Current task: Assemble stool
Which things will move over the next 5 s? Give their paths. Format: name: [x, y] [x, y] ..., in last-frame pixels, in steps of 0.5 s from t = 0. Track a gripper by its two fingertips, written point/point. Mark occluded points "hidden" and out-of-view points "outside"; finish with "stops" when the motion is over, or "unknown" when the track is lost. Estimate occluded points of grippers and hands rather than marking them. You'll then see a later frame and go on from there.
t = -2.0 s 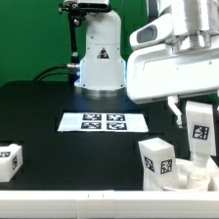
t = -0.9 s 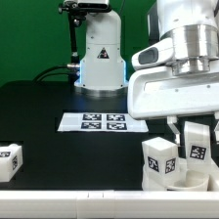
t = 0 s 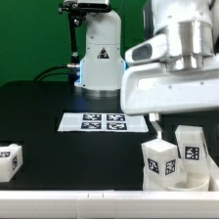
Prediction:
white tagged stool leg: [161, 164] [161, 164] [161, 164] [161, 164] [161, 164] [161, 164] [161, 164] [159, 164] [152, 164] stops
round white stool seat: [176, 181] [176, 181] [176, 181] [176, 181] [176, 181] [176, 181] [176, 181] [174, 181] [170, 181] [170, 181] [172, 181]
gripper: [170, 143]/[214, 140] [175, 130]/outside [173, 122]/[217, 118] [176, 126]/[214, 121] [190, 124]/[207, 115] [189, 136]/[212, 124] [195, 144]/[215, 132] [193, 148]/[209, 137] [188, 147]/[199, 141] [184, 147]/[205, 144] [189, 145]/[213, 147]

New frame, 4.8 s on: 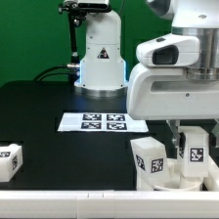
white tagged stool leg: [193, 154] [198, 156] [202, 158] [204, 160] [204, 160] [204, 160] [204, 160] [204, 160] [203, 160] [204, 160] [202, 162]
white tagged stool leg: [150, 163] [154, 161] [154, 160] [154, 160] [154, 160] [154, 160] [154, 160] [154, 160] [154, 160] [156, 160] [158, 161]
round white stool seat: [170, 181] [175, 181] [177, 181] stops
gripper: [184, 145]/[207, 145] [189, 146]/[212, 150] [199, 144]/[212, 151] [192, 139]/outside [196, 133]/outside [196, 138]/outside [207, 141]/outside [211, 154]/[209, 140] [208, 151]/[210, 144] [202, 151]/outside [198, 150]/outside

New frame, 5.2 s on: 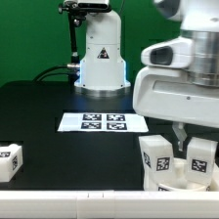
white tagged stool leg: [201, 163] [199, 163] [198, 162] [196, 161] [193, 160] stops
white tagged stool leg: [157, 161] [158, 162] [159, 162] [158, 162] [155, 162] [154, 162] [154, 162] [154, 162] [154, 162] [151, 162] [150, 161]
round white stool seat: [177, 181] [177, 181] [177, 181] [177, 181] [176, 181] [175, 181] [175, 181] [175, 181] [175, 181] [172, 181] [171, 181]
gripper: [192, 150]/[217, 153] [190, 149]/[213, 155] [193, 146]/[204, 154] [199, 146]/[198, 154] [200, 143]/[202, 157] [197, 123]/outside [183, 126]/outside [179, 129]/outside [183, 137]/[217, 131] [175, 154]/[211, 148] [180, 154]/[205, 150]

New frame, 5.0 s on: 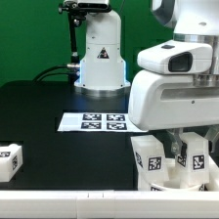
white tagged stool leg: [192, 160] [195, 160] [196, 160] [201, 162] [201, 164] [203, 163] stops
white tagged stool leg: [150, 161] [150, 161] [151, 158] [153, 155] [155, 160] [157, 163] stops
round white stool seat: [171, 181] [172, 181] [176, 180] [177, 178] [177, 181] stops
gripper: [180, 154]/[205, 150] [183, 151]/[207, 153] [186, 150]/[208, 154] [201, 150]/[207, 157] [207, 151]/[204, 159] [212, 149]/[208, 160] [204, 136]/outside [194, 137]/outside [189, 139]/outside [199, 141]/outside [209, 147]/outside

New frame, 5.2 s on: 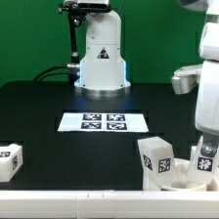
white tagged stool leg: [203, 163] [202, 164] [200, 164] [195, 164] [187, 164] [173, 164] [160, 163] [156, 161] [154, 159] stops
white tagged stool leg: [157, 163] [155, 162] [153, 158] [154, 151] [157, 145] [167, 144] [175, 147] [179, 148] [182, 148] stops
gripper: [209, 152]/[213, 137] [205, 160]/[209, 144] [203, 155]/[208, 148] [190, 152]/[207, 149] [181, 149]/[205, 151] [164, 147]/[187, 155] [150, 147]/[163, 157] [150, 141]/[153, 150] [130, 118]/[140, 130] [124, 113]/[137, 125] [74, 116]/[102, 125]

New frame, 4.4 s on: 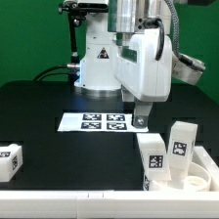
white tagged stool leg: [5, 162] [5, 162] [5, 162] [5, 162] [5, 162] [5, 162] [12, 164] [20, 166] [40, 151] [64, 135] [66, 140]
gripper: [128, 113]/[138, 125] [81, 115]/[107, 124] [67, 118]/[103, 124] [25, 126]/[65, 129] [5, 134]/[43, 137] outside/[31, 153] outside/[35, 159] [13, 156]/[31, 159] [39, 138]/[56, 140] [57, 128]/[73, 130] [61, 133]/[76, 136]

